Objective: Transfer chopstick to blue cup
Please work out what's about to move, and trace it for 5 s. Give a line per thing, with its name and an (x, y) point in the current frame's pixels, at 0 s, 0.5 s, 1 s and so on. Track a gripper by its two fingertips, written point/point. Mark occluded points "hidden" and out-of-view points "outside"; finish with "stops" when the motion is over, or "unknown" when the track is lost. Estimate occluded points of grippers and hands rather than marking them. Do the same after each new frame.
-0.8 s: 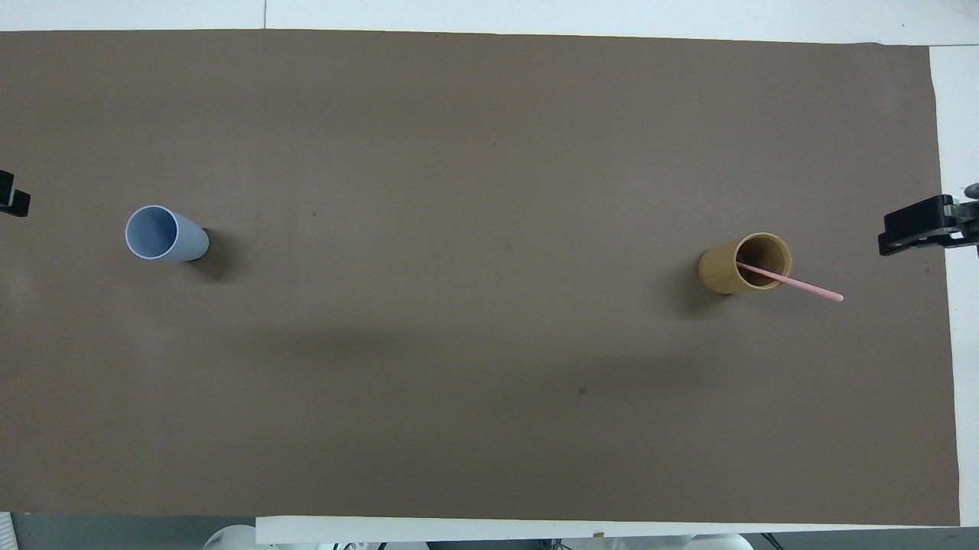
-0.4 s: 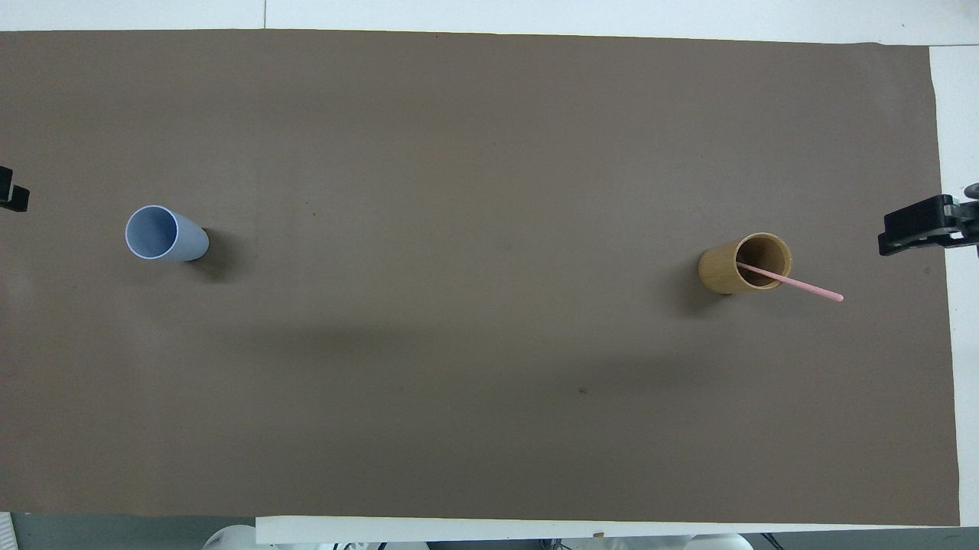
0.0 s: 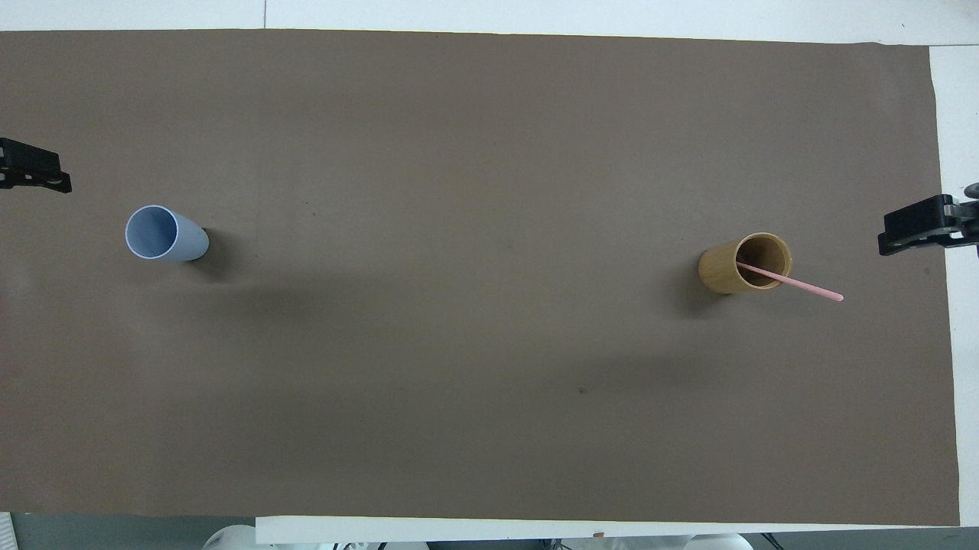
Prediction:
blue cup: (165, 234) (165, 234) (165, 234) (266, 218) (384, 246) (407, 255) stops
pink chopstick: (780, 278) (780, 278) (780, 278) (780, 278) (780, 278) (780, 278) (780, 278) (780, 278) (786, 282) (829, 299) (718, 302)
robot's left gripper: (59, 183)/outside (124, 228)/(63, 245) (140, 240)/(114, 247) (219, 216)/(216, 217) (383, 254)/(377, 256) (407, 239)/(372, 253) (285, 177)/(218, 206) (51, 185)/outside (70, 189)/outside stops
robot's right gripper: outside/(886, 244) outside/(886, 244) outside/(886, 244) outside/(886, 244) (973, 267)/(881, 268) (876, 249)/(820, 288) (834, 272)/(801, 306) (823, 281)/(801, 303) (812, 295)/(809, 298) (890, 316)/(887, 320) (770, 328)/(764, 332)

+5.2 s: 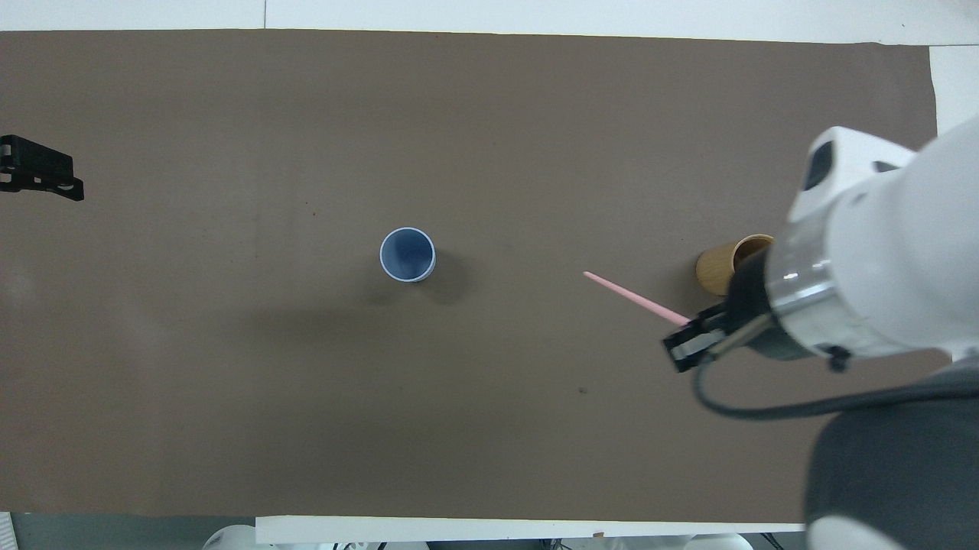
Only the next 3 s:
pink chopstick: (644, 301) (433, 293) (418, 294) (419, 281) (428, 275) stops
robot's right gripper: (608, 334)/(601, 338) (458, 328)/(451, 330) (441, 328)/(435, 330) (443, 313)/(432, 316) (505, 248)/(435, 258) (830, 185)/(738, 187) outside/(894, 220)

